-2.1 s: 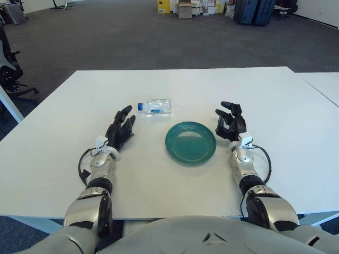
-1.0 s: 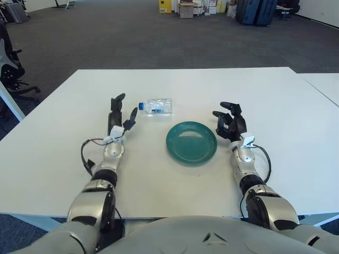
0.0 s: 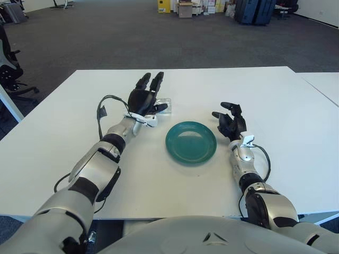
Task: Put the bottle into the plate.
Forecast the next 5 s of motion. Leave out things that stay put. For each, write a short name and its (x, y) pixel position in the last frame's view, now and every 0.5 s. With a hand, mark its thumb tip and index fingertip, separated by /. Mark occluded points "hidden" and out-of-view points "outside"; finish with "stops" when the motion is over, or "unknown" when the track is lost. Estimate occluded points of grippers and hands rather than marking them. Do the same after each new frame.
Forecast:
clear plastic bottle with blue cap: (156, 107) (156, 107) (156, 107) (156, 107) (156, 107) (156, 107) (157, 107) (156, 108) (153, 113) (152, 113) (155, 111)
left robot hand: (167, 106)/(162, 73) (172, 104)/(171, 70) (174, 110)/(172, 80) (171, 115)/(167, 90) (171, 118)/(165, 95) (171, 118)/(165, 96) (170, 122)/(167, 98) (166, 122)/(167, 99) (162, 124)/(167, 104) stops

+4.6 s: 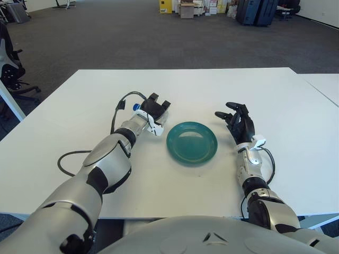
clear plastic bottle with blue cap: (153, 113) (155, 110) (158, 107) (162, 104) (168, 99) (174, 94) (189, 111) (194, 123) (195, 128) (195, 131) (195, 135)
left robot hand: (161, 123)/(168, 105) (162, 122)/(170, 103) (164, 120)/(171, 101) (167, 117)/(175, 98) (172, 114)/(183, 95) (177, 110)/(191, 91) (188, 127)/(205, 110) (192, 140)/(211, 124) (192, 145)/(211, 129) (191, 147)/(211, 131) (190, 146)/(213, 124)

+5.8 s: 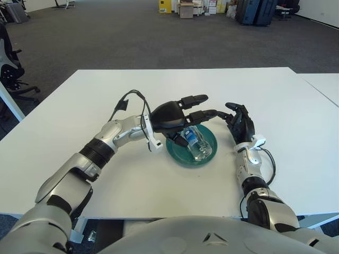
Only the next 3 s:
left robot hand: (187, 145)/(217, 113) (188, 128)/(211, 94) (174, 107)/(184, 75) (153, 108)/(154, 76) (143, 124)/(142, 97) (140, 130)/(137, 105) (141, 131)/(137, 106)
right robot hand: (216, 113)/(226, 104) (216, 113)/(225, 104) (215, 113)/(225, 104) (217, 112)/(227, 104) (222, 109)/(230, 103) (227, 108)/(234, 101) (229, 110)/(235, 102)

